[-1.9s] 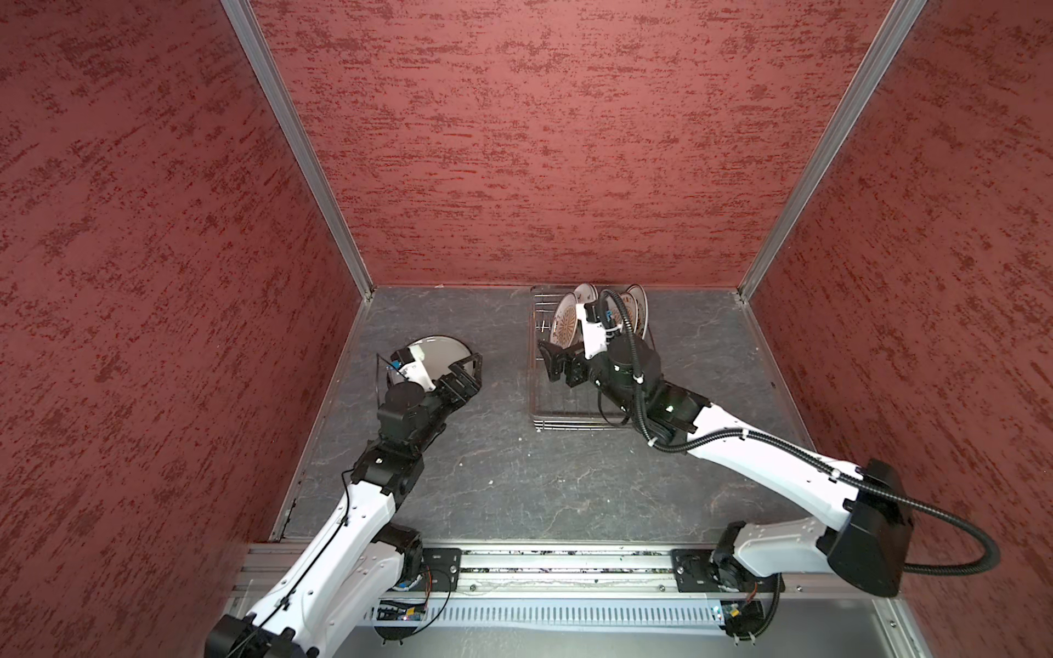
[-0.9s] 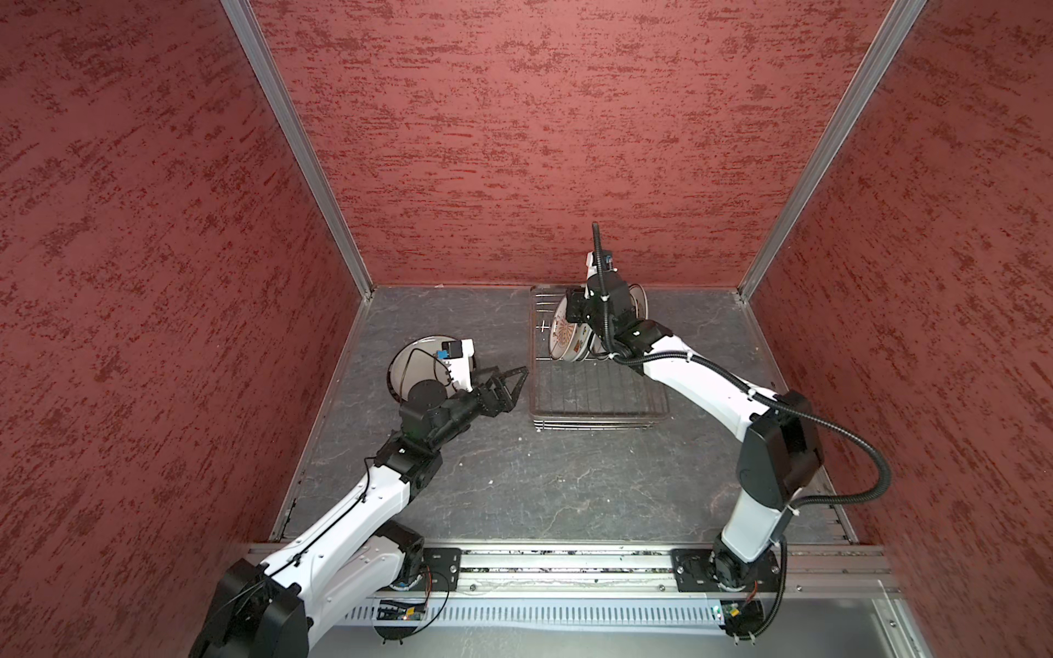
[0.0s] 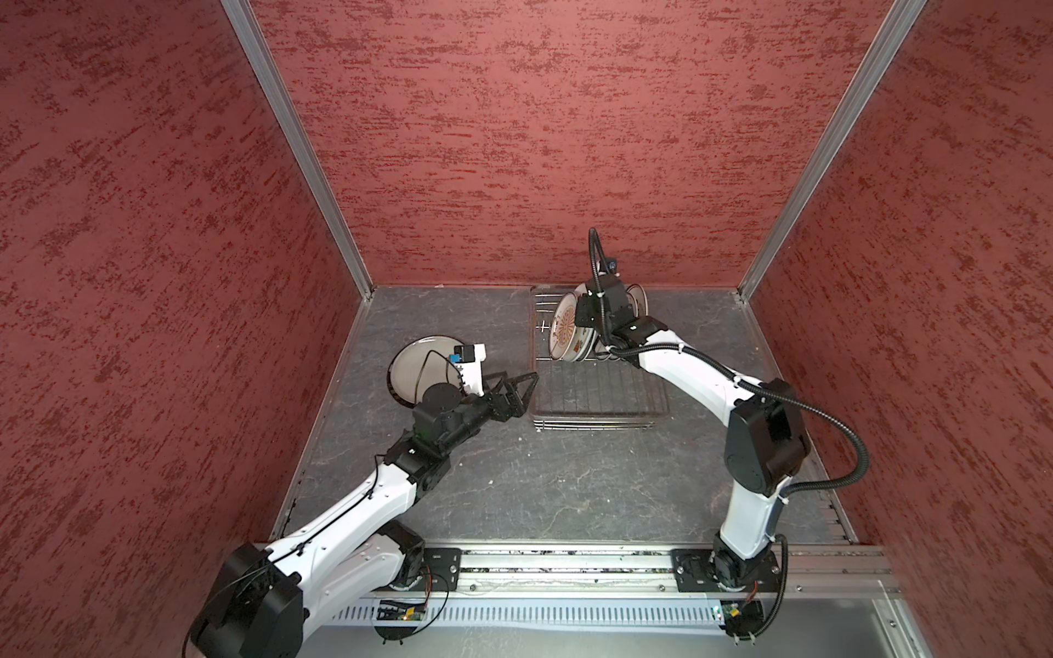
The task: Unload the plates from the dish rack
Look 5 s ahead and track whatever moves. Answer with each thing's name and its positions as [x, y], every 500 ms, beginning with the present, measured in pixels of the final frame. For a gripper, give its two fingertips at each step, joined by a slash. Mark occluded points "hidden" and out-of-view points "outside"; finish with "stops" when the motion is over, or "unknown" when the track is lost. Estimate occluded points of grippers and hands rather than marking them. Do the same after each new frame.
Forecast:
white plate with watermelon pattern: [577, 322] [577, 322] [577, 322] [577, 322] [577, 322] [577, 322] hidden hidden hidden [581, 311] [601, 309]
robot's right gripper: [586, 299]/[598, 300] [588, 295]/[597, 297] [586, 299]/[593, 299] [584, 302]/[592, 303] [582, 303]/[591, 304] [584, 305]/[590, 306] [582, 305]/[586, 305] [580, 304]/[584, 304] [579, 295]/[582, 295] [596, 289]/[600, 289] [619, 287]/[623, 287]

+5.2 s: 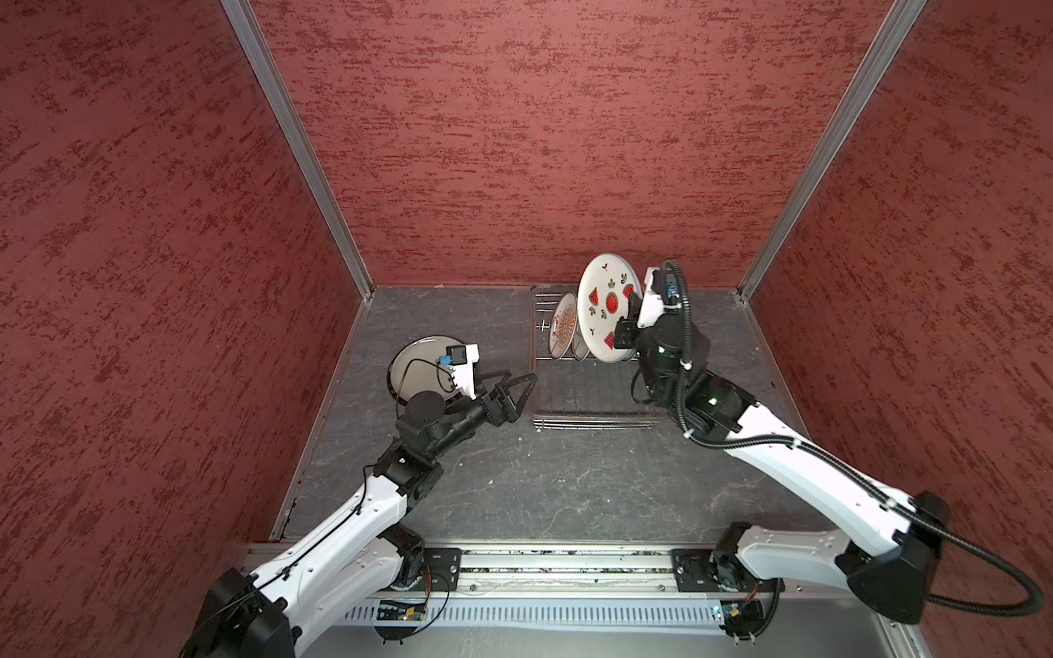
white plate with watermelon pattern: [609, 308] [595, 346] [587, 357] [582, 360] [582, 357] [579, 357] [572, 357] [547, 351] [522, 345] [481, 346] [443, 349]
robot's left gripper: [511, 372]/[535, 378] [528, 374]/[549, 384] [536, 374]/[550, 375] [545, 371]/[549, 371] [545, 369]/[549, 369] [550, 368]/[552, 368] [550, 371]/[552, 370] [539, 373]/[541, 372] [501, 363]/[502, 362] [452, 367]/[453, 365] [427, 371]/[428, 368]
robot's right gripper: [630, 294]/[635, 294] [627, 327]/[630, 327] [615, 337]/[617, 336] [611, 338]/[613, 337] [609, 336]/[611, 335] [609, 335]/[610, 335] [601, 337]/[608, 337] [598, 338]/[613, 336] [602, 345]/[620, 341] [559, 353]/[587, 345] [513, 352]/[547, 343]

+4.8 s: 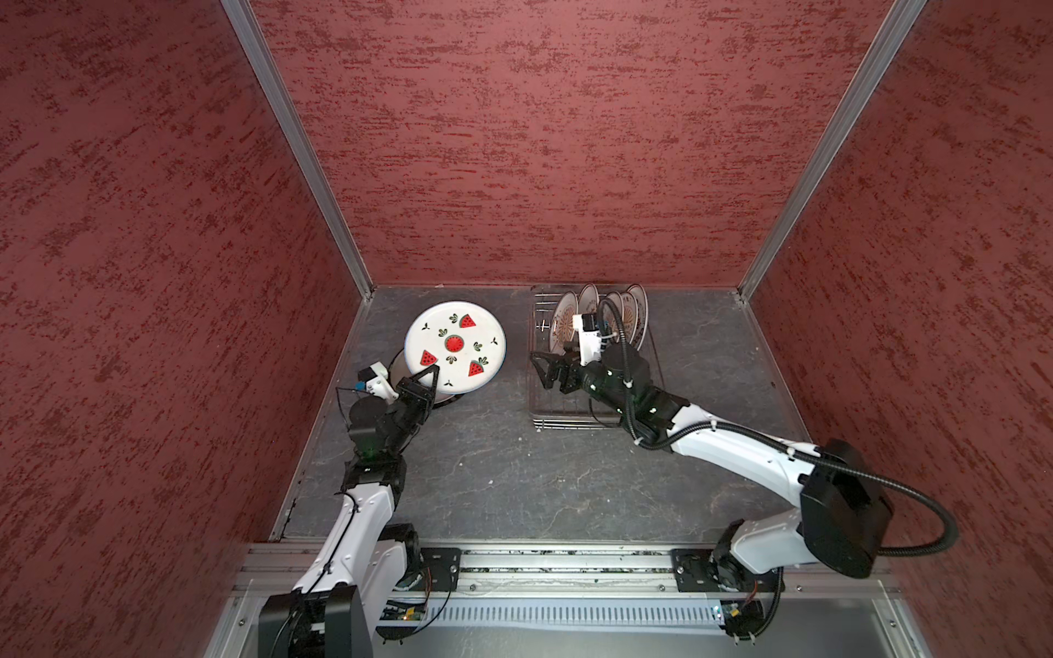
white plate with watermelon pattern: [454, 347] [431, 355] [420, 364] [422, 368] stops
robot's left gripper: [436, 369]/[437, 367] [415, 376]/[416, 372] [406, 388]/[407, 384] [407, 386]/[408, 382] [411, 390]/[412, 386] [411, 387]/[413, 379] [410, 396]/[415, 379] [407, 398]/[416, 371] [401, 395]/[413, 366] stops
robot's right gripper: [531, 354]/[563, 345] [486, 343]/[523, 333] [465, 351]/[501, 339] [460, 355]/[495, 343] [460, 359]/[495, 346] [459, 359]/[494, 346] [462, 365]/[496, 351] [465, 369]/[499, 355] [465, 366]/[499, 353] [466, 365]/[500, 351] [472, 365]/[507, 350]

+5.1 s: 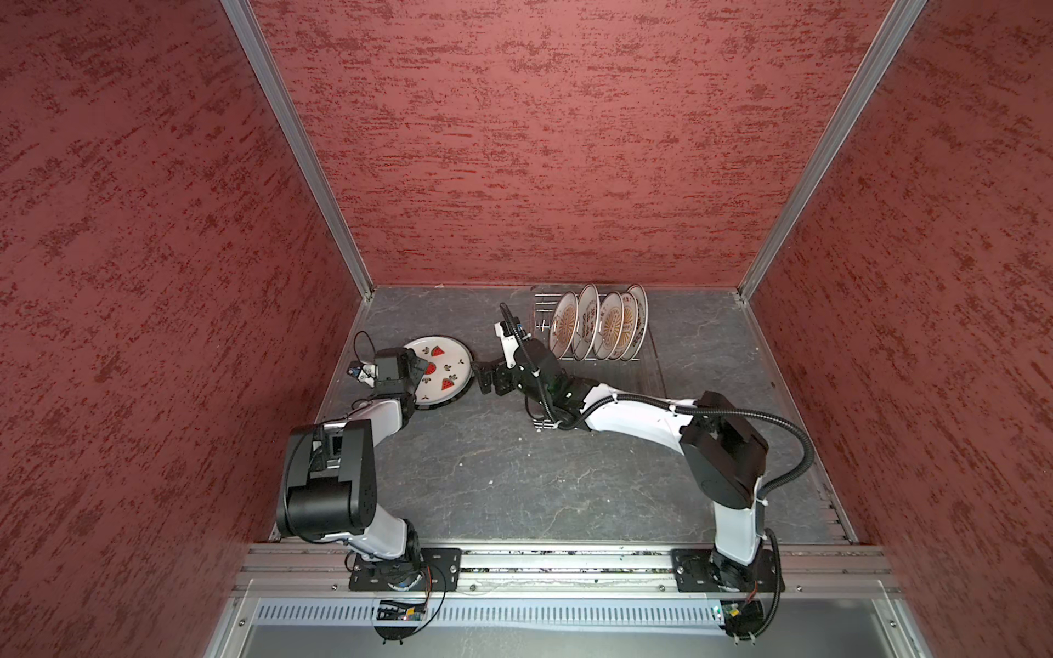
robot's left gripper: [396, 393]/[412, 359] [386, 382]/[404, 347] [405, 369]/[432, 339] [476, 362]/[506, 358] [528, 368]/[557, 375] [539, 364]/[567, 369] [542, 363]/[569, 367] [541, 363]/[568, 366] [540, 362]/[567, 363] stops
robot's right gripper: [472, 365]/[507, 350] [482, 366]/[517, 350] [506, 359]/[544, 344] [568, 338]/[611, 332] [581, 301]/[619, 302] [583, 300]/[605, 300] [589, 301]/[601, 301] [594, 308]/[605, 309] [601, 305]/[604, 305] [605, 300]/[607, 300] [616, 284]/[619, 284]

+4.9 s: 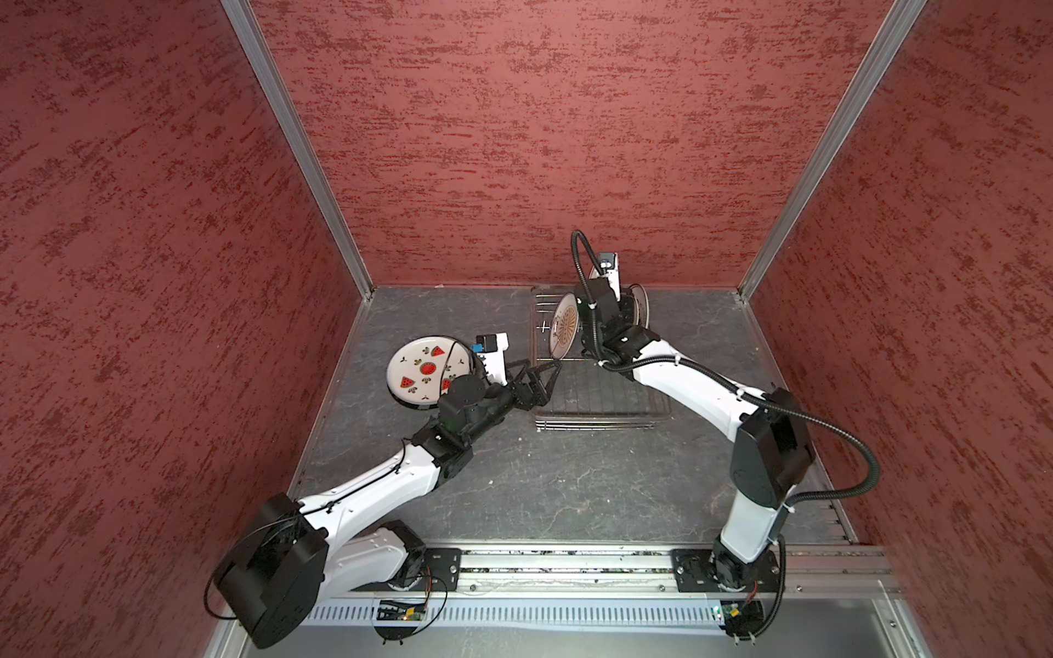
white plate with red lettering: [592, 309] [614, 309] [629, 325] [627, 343] [619, 359] [617, 365] [619, 362] [599, 361] [551, 352] [504, 353] [483, 368]
robot's left gripper: [531, 361]/[559, 364] [542, 365]/[568, 375] [544, 367]/[571, 382] [552, 370]/[579, 388] [566, 377]/[591, 392] [577, 372]/[583, 373] [579, 369]/[581, 369] [566, 370]/[568, 370] [514, 362]/[516, 362] [476, 376]/[477, 374] [454, 389]/[456, 388]
robot's right gripper: [614, 284]/[617, 284] [639, 294]/[642, 294] [664, 317]/[666, 318] [662, 328]/[663, 328] [653, 342]/[653, 342] [651, 347]/[651, 346] [648, 345]/[652, 343] [638, 348]/[652, 343] [621, 356]/[635, 347] [575, 352]/[594, 341] [548, 356]/[573, 342]

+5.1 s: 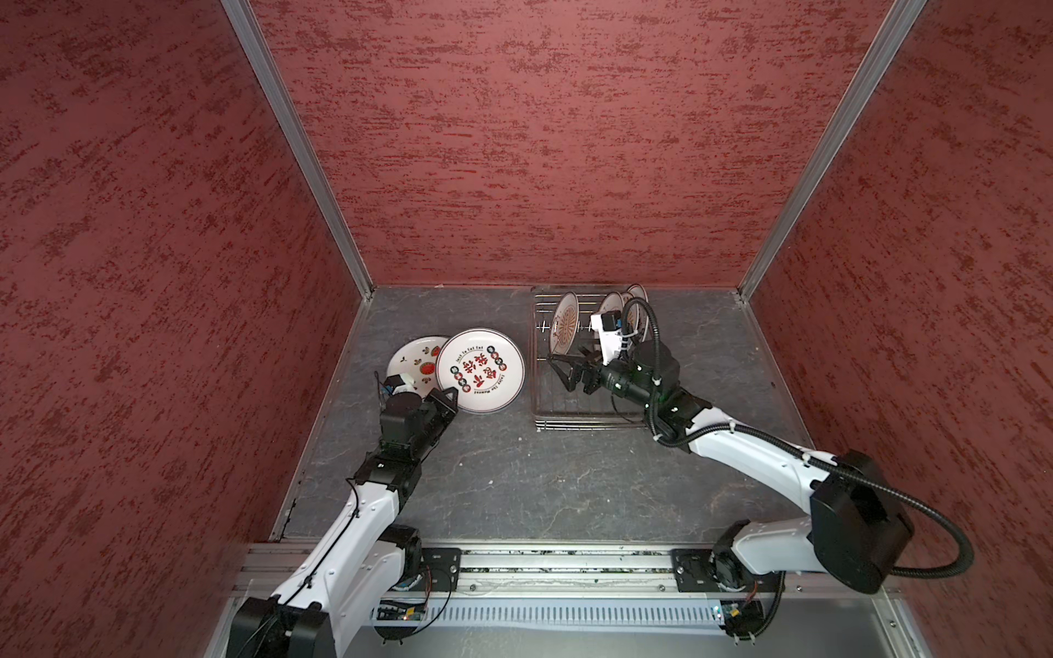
white plate with red lettering: [480, 370] [478, 390] [479, 408] [484, 418] [487, 419] stops
robot's left gripper: [455, 392]/[456, 390] [455, 410]/[456, 408] [454, 425]/[456, 423] [460, 440]/[461, 437] [463, 441]/[466, 435] [464, 446]/[469, 436] [460, 450]/[470, 431] [445, 450]/[463, 416] [452, 414]/[474, 389] [490, 378]/[515, 363] [513, 364]/[539, 359]
robot's right gripper: [547, 357]/[573, 343] [540, 360]/[567, 346] [536, 361]/[563, 348] [530, 372]/[556, 355] [511, 400]/[535, 375] [507, 404]/[532, 377] [506, 409]/[530, 382] [507, 407]/[532, 380] [536, 374]/[571, 355] [583, 350]/[623, 341] [630, 308]/[672, 316]

